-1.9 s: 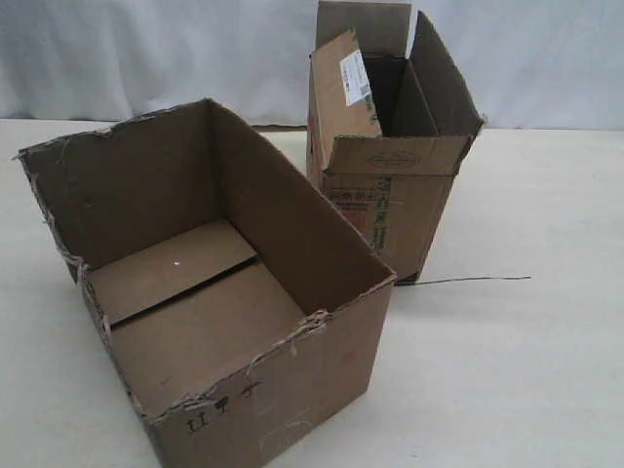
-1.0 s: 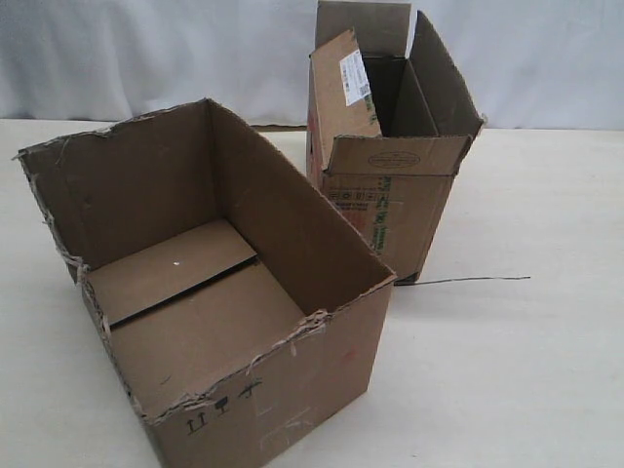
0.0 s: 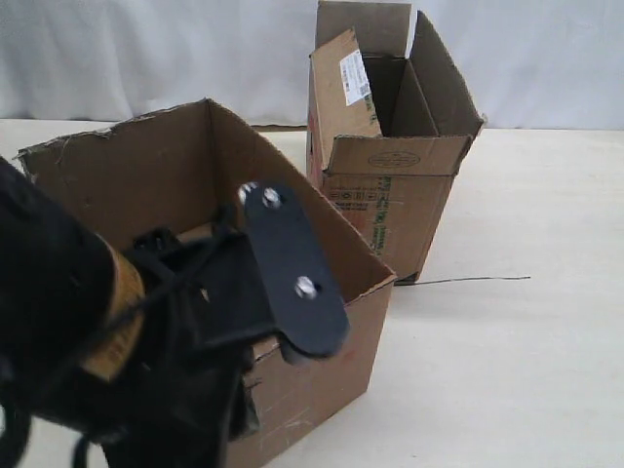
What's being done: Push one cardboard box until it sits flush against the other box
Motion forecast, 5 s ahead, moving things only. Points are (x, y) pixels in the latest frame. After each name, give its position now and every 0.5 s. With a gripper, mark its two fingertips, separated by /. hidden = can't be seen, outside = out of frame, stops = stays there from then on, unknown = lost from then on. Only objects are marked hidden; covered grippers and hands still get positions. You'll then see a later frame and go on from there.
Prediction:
wide torn-edged cardboard box: (215, 278) (175, 244) (177, 201) (177, 175) (177, 175) (177, 175) (184, 174) (199, 171) (209, 165) (216, 162) (219, 161)
robot's left gripper: (246, 434)/(246, 434) (150, 382)/(150, 382) (182, 257)/(182, 257) (186, 220)/(186, 220) outside outside (98, 189)/(98, 189) (99, 169)/(99, 169) (114, 148)/(114, 148) (139, 150)/(139, 150) (147, 129)/(147, 129)

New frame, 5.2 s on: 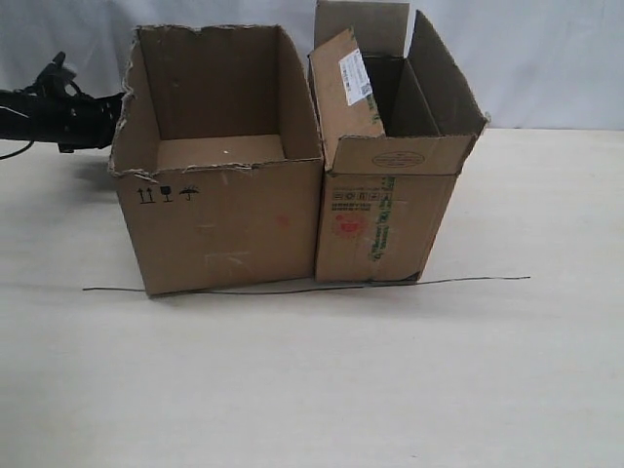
robot's left gripper: (149, 128)/(149, 128) (151, 120)/(151, 120) (153, 120)/(153, 120) (155, 121)/(155, 121) (156, 121)/(156, 121) (160, 128)/(160, 128) (110, 95)/(110, 95) outside outside outside outside

